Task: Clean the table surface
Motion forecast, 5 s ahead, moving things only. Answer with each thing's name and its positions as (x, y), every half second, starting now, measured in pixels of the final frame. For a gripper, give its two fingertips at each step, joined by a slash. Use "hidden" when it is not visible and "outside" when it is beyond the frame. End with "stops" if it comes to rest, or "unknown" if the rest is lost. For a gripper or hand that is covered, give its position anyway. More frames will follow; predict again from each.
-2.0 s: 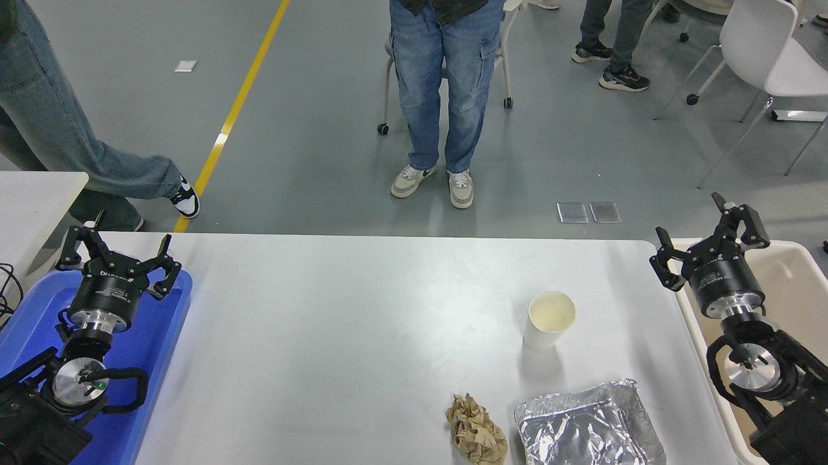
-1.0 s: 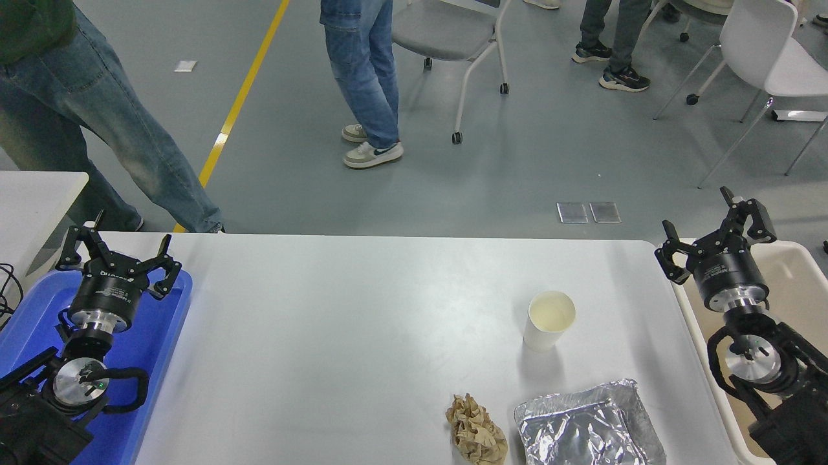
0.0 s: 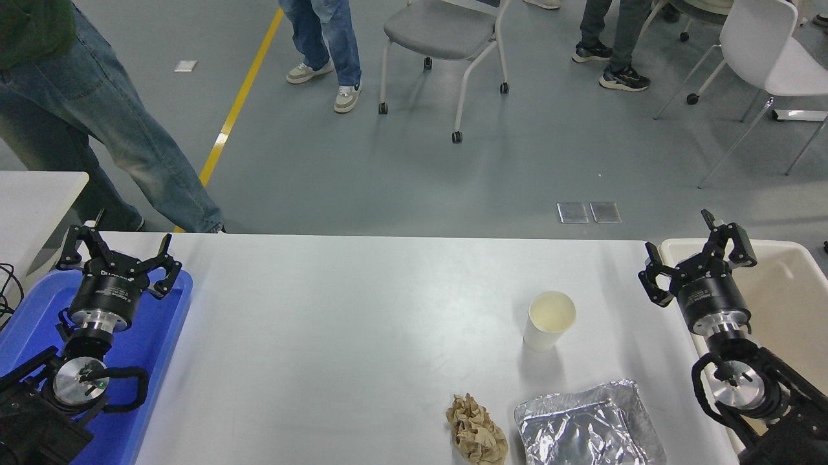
white paper cup: (549, 320) (549, 320) (549, 320) (549, 320) (549, 320) (549, 320) (549, 320) (549, 320) (548, 322) (557, 311) (584, 296)
robot's right gripper: (723, 203)/(669, 232) (685, 217)/(635, 246) (661, 204)/(625, 245) (601, 243)/(603, 284) (560, 271)/(590, 290) (530, 296)/(567, 296) (538, 296)/(579, 289) (537, 309)/(571, 299) (548, 310)/(554, 308) (560, 298)/(560, 298) (590, 284)/(590, 284)

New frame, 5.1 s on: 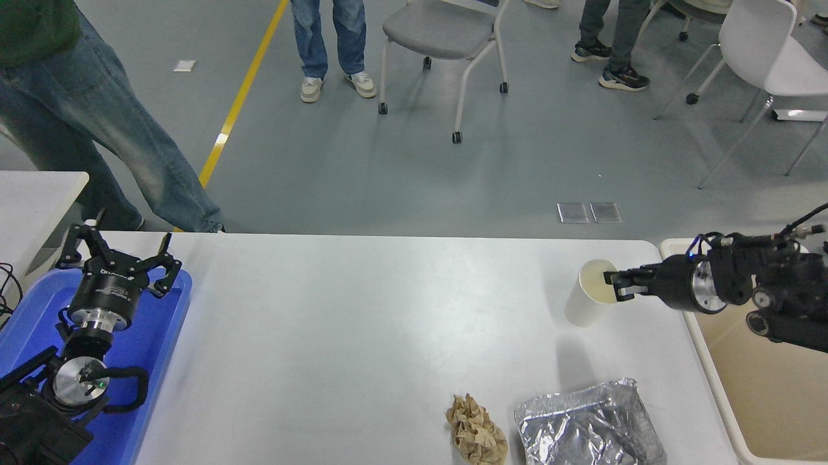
white paper cup: (591, 292) (680, 266) (758, 258) (818, 264) (821, 303) (807, 321) (793, 326) (796, 327) hidden hidden hidden
robot's right gripper: (602, 277)/(602, 277) (689, 251)/(689, 251) (792, 236)/(792, 236) outside outside (825, 315)/(825, 315) (809, 318)/(809, 318) (790, 314)/outside (802, 308)/outside (816, 295)/outside (813, 279)/outside

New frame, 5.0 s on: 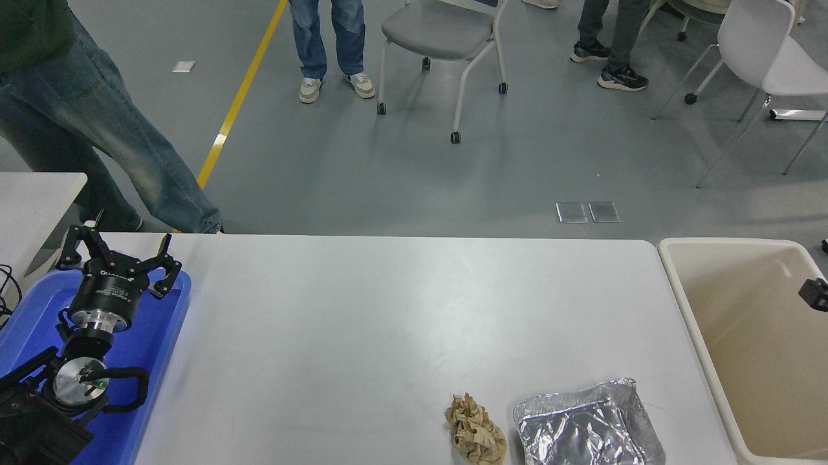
robot's right gripper: (813, 279)/outside (816, 224)/outside (785, 208)/(766, 255) (745, 199)/(703, 242) (714, 188)/(668, 224) (676, 182)/(638, 218) (661, 182)/(627, 221) (639, 218)/(634, 263) (643, 279)/(665, 317) (652, 348)/(695, 358) (637, 406)/(678, 392)

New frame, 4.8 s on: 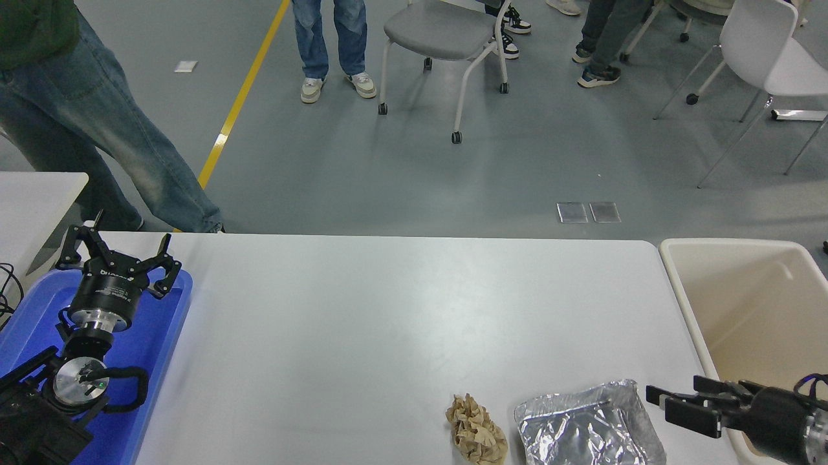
aluminum foil tray: (590, 434) (590, 434) (590, 434) (590, 434) (590, 434) (578, 435) (600, 424) (629, 395) (652, 350) (673, 311) (709, 284)
robot's right gripper: (641, 388)/(683, 378) (637, 412)/(678, 400) (620, 420)/(661, 411) (608, 424)/(648, 416) (602, 421)/(630, 416) (612, 418)/(614, 418) (628, 411)/(628, 411) (674, 385)/(674, 385) (694, 344)/(694, 344) (714, 311)/(714, 311) (745, 286)/(745, 286)

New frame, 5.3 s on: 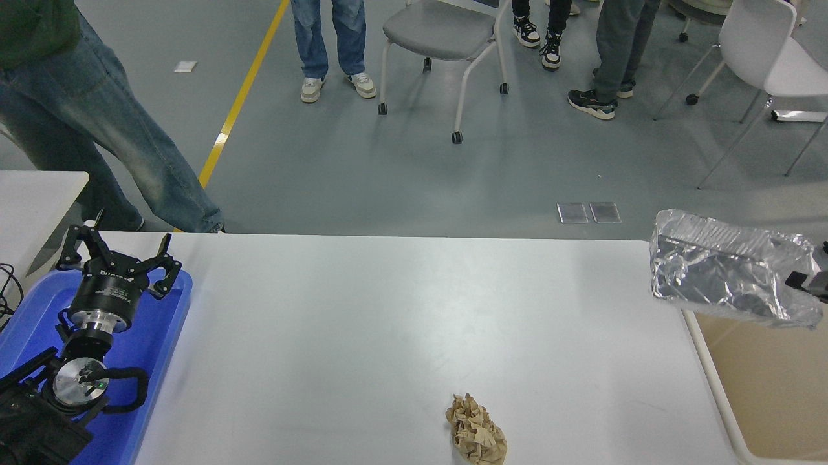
aluminum foil tray: (735, 269) (780, 256) (807, 284) (819, 312) (810, 322) (789, 312) (784, 320) (754, 356) (724, 386) hidden hidden
robot's right gripper: (784, 274)/(784, 274) outside outside outside outside outside outside outside outside outside outside

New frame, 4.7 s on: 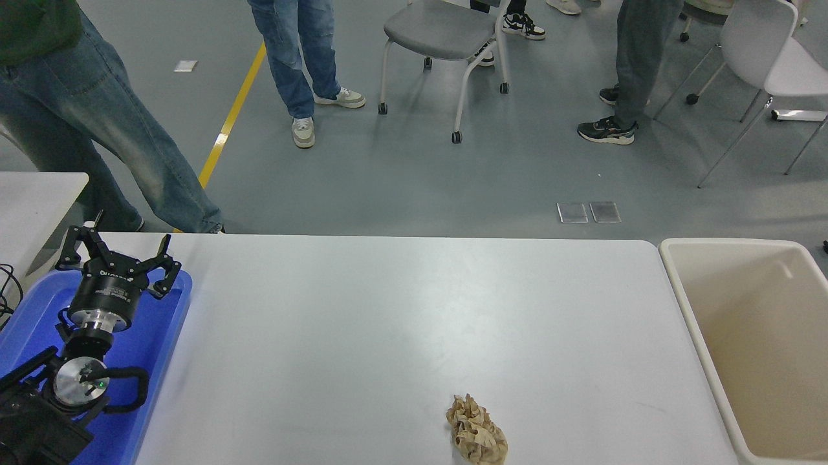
robot's right gripper: outside outside (772, 194)/(754, 244) (698, 178)/(662, 222) (677, 190)/(635, 228) (685, 191)/(641, 227) (668, 180)/(630, 221) (597, 190)/(583, 237) (518, 298)/(532, 327) (515, 404)/(549, 399) (490, 437)/(531, 419)

